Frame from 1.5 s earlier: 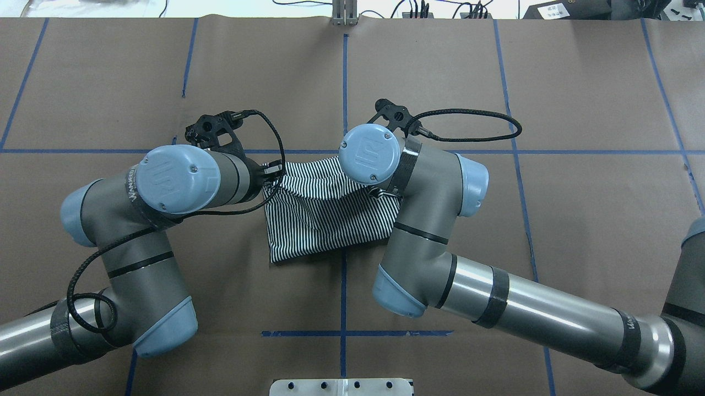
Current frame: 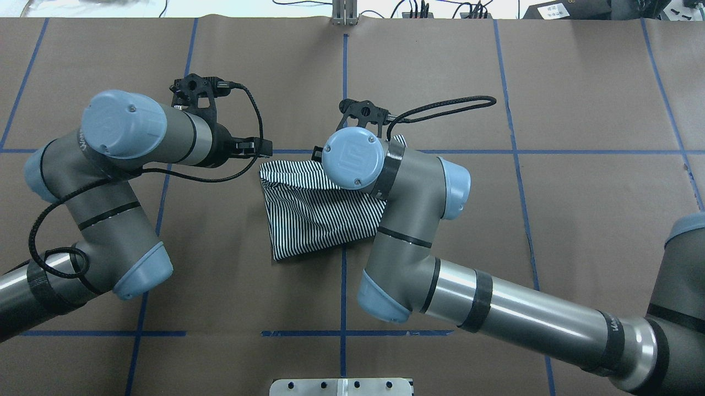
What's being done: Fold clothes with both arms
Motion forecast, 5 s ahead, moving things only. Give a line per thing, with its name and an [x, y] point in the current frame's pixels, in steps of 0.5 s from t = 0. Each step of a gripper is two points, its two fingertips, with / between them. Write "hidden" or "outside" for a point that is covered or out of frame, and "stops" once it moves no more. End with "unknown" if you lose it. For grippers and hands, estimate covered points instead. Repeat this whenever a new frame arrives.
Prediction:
robot's right gripper: [331, 161]/[369, 171] [326, 200]/[367, 198] [332, 200]/[371, 195] [336, 164]/[374, 160] [348, 113]/[385, 109] [336, 114]/[376, 109] [349, 154]/[389, 147] [360, 166]/[385, 161] [377, 164]/[384, 162] [386, 156]/[386, 156] [404, 123]/[404, 123]

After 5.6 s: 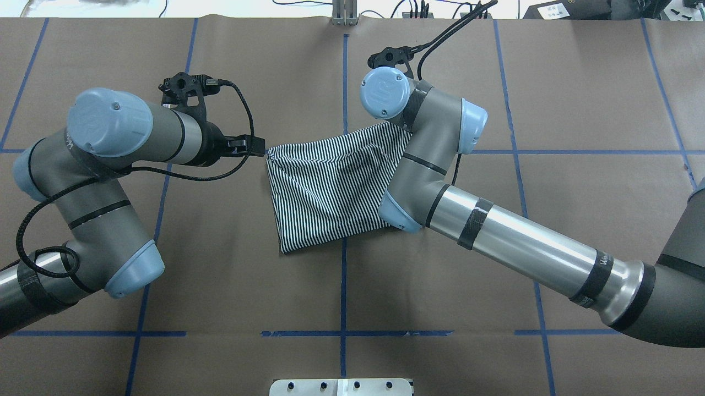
robot's left gripper: [221, 153]/[261, 151] [220, 153]/[260, 151] [220, 154]/[260, 152] [220, 155]/[260, 153] [220, 155]/[260, 153] [221, 154]/[261, 152] [221, 155]/[261, 152] [227, 154]/[266, 150] [254, 143]/[280, 135] [269, 140]/[279, 136] [271, 145]/[281, 142]
robot's right gripper: [406, 110]/[409, 109] [374, 108]/[401, 103] [351, 130]/[389, 128] [366, 144]/[379, 144] [376, 143]/[376, 143] [387, 128]/[387, 128] [387, 123]/[393, 123] [368, 103]/[400, 103] [378, 99]/[419, 98] [384, 103]/[426, 102] [387, 104]/[428, 103]

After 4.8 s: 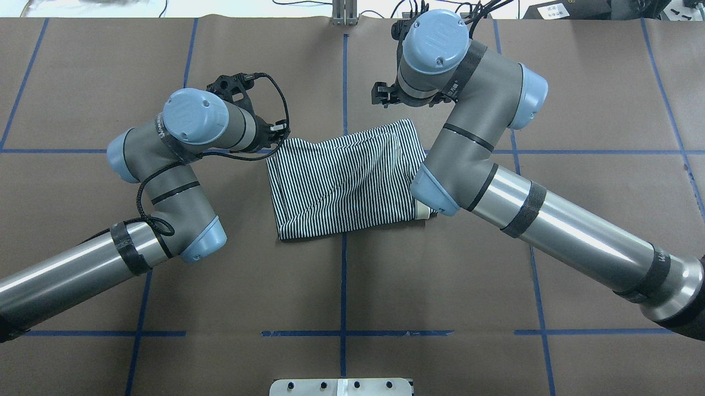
black-and-white striped garment: [347, 180] [347, 180] [346, 180] [346, 180] [337, 177] [328, 174] stops
robot's left gripper: [270, 143]/[280, 139] [273, 150]/[284, 147] [276, 152]/[282, 150] [271, 148]/[271, 148] [249, 140]/[250, 140] [243, 134]/[246, 134] [210, 119]/[243, 119] [109, 104]/[152, 117] outside outside outside
robot's right gripper: [387, 103]/[428, 103] [388, 104]/[429, 103] [388, 104]/[429, 103] [389, 104]/[430, 103] [390, 105]/[431, 104] [391, 106]/[432, 105] [407, 96]/[448, 94] [521, 92]/[562, 82] [651, 115]/[689, 101] outside outside

